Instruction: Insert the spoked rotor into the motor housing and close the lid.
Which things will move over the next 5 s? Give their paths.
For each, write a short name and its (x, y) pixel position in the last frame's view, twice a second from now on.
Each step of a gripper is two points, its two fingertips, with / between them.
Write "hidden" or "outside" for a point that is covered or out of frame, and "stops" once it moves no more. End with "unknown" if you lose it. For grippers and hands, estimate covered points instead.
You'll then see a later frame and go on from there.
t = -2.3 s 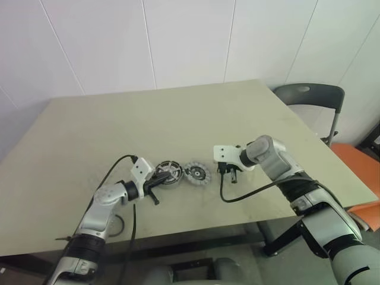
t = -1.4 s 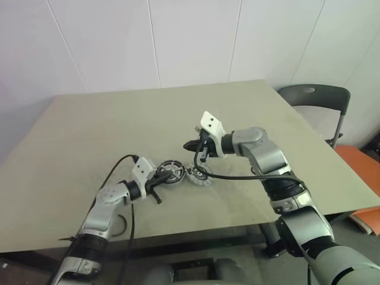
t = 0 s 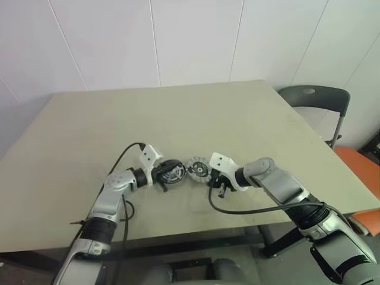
gray round notched lid: (199, 170) (198, 163) (195, 157) (191, 153) (191, 153) (190, 153) (189, 152) (189, 153) (187, 150) (183, 145) (177, 146)
right gripper: (208, 184)/(209, 180) (207, 175)/(208, 172) (202, 164)/(203, 162) (197, 162)/(198, 159) (202, 164)/(198, 159) (204, 164)/(194, 154) (199, 166)/(191, 152) (201, 160)/(194, 147) (197, 154)/(194, 146) (192, 150)/(191, 147) (186, 152)/(186, 149)

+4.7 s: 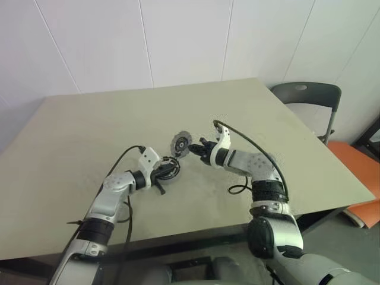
round motor housing with spoked rotor: (167, 170) (167, 170) (169, 170) (170, 173) (169, 181) stops
gray round notched lid: (182, 144) (175, 147) (175, 149) (173, 156) (170, 167) (167, 173) (169, 178) (170, 179) (168, 178) stops
left gripper: (175, 166)/(175, 167) (176, 167)/(176, 169) (189, 159)/(189, 162) (166, 119)/(168, 120) (161, 111)/(162, 113) (161, 114)/(163, 115) (159, 118)/(161, 120) (157, 125)/(159, 126) (158, 129)/(159, 131) (158, 133)/(159, 135) (159, 136)/(160, 138)
right gripper: (189, 149)/(189, 146) (184, 153)/(184, 151) (186, 156)/(187, 153) (185, 162)/(185, 159) (185, 171)/(185, 169) (181, 173)/(181, 170) (180, 186)/(181, 172) (173, 185)/(176, 166) (170, 185)/(173, 165) (167, 185)/(169, 165) (164, 187)/(166, 168)

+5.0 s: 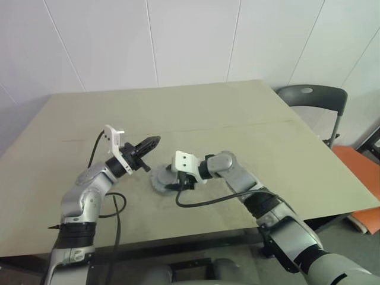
left gripper: (159, 136)/(160, 138) (160, 136)/(161, 138) (160, 137)/(161, 139) (160, 138)/(160, 140) (159, 137)/(160, 139) (155, 147)/(155, 149) (150, 157)/(151, 158) (142, 172)/(143, 173) (141, 176)/(142, 178) (140, 180)/(141, 182) (138, 180)/(138, 182)
right gripper: (164, 187)/(166, 168) (162, 184)/(162, 178) (160, 185)/(167, 163) (159, 183)/(165, 164) (159, 180)/(166, 164) (160, 183)/(166, 166) (162, 185)/(166, 167) stops

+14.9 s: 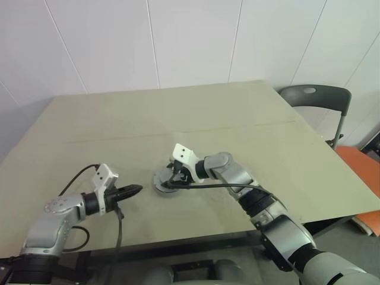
round motor housing with spoked rotor: (168, 182) (169, 182) (170, 182) (170, 182) (171, 180) (171, 179) (171, 179) (172, 179) (173, 180) (176, 180) (178, 180)
gray round notched lid: (168, 179) (170, 179) (170, 179) (170, 179) (172, 178) (171, 177) (171, 177) (172, 177) (173, 177) (176, 178) (178, 178)
right gripper: (161, 185)/(166, 167) (163, 185)/(167, 166) (164, 185)/(168, 166) (164, 184)/(168, 166) (165, 184)/(170, 166) (164, 182)/(169, 165) (164, 183)/(169, 165) (164, 182)/(169, 165) (165, 183)/(171, 166) (169, 184)/(174, 166) (171, 184)/(176, 166)

